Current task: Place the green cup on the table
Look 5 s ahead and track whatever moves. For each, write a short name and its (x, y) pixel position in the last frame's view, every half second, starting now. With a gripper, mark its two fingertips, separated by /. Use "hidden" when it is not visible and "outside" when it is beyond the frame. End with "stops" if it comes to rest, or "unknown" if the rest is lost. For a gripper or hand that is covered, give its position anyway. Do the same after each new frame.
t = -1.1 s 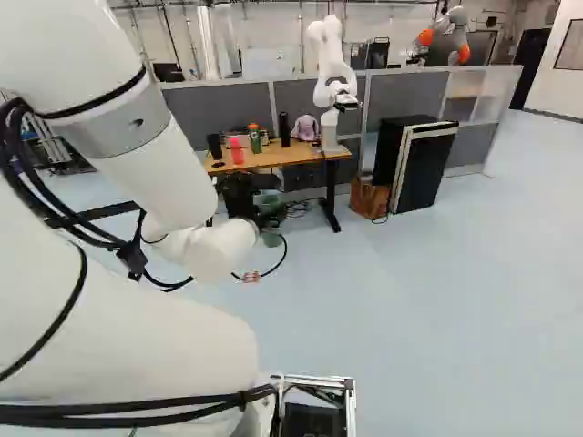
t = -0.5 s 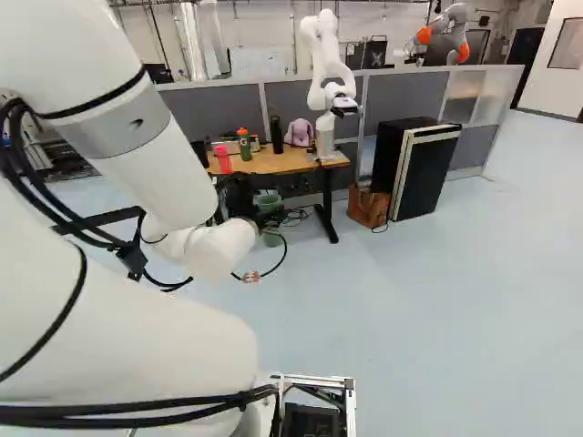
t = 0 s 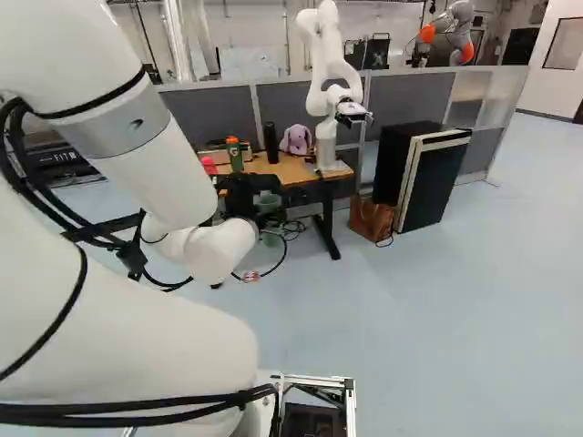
green cup: (270, 220) (271, 220) (271, 219) (271, 206) (271, 193) (271, 180) (274, 178) (276, 176) (277, 177) (278, 181) (277, 183)
black robot gripper: (254, 212)/(284, 208) (255, 212)/(285, 208) (254, 211)/(284, 208) (256, 198)/(284, 195) (258, 186)/(284, 183) (260, 173)/(284, 170) (262, 171)/(286, 169) (265, 169)/(288, 167) (267, 171)/(288, 169) (268, 175)/(289, 173) (264, 177)/(293, 175)

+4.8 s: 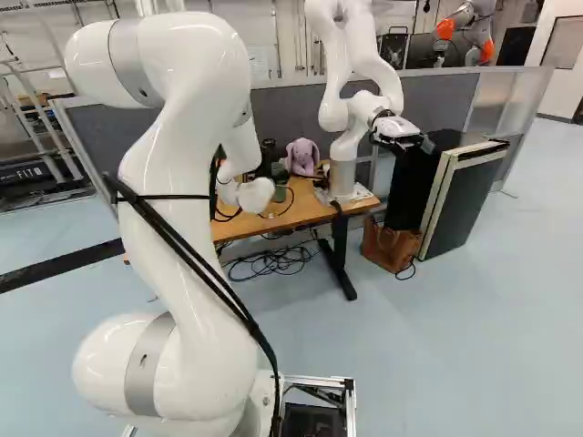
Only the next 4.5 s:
black robot gripper: (268, 177)/(290, 175) (259, 178)/(296, 175) (258, 177)/(295, 175) (254, 177)/(294, 173) (251, 180)/(293, 176) (249, 184)/(293, 180) (246, 189)/(292, 184) (244, 197)/(293, 192) (242, 207)/(294, 202) (240, 217)/(294, 211)

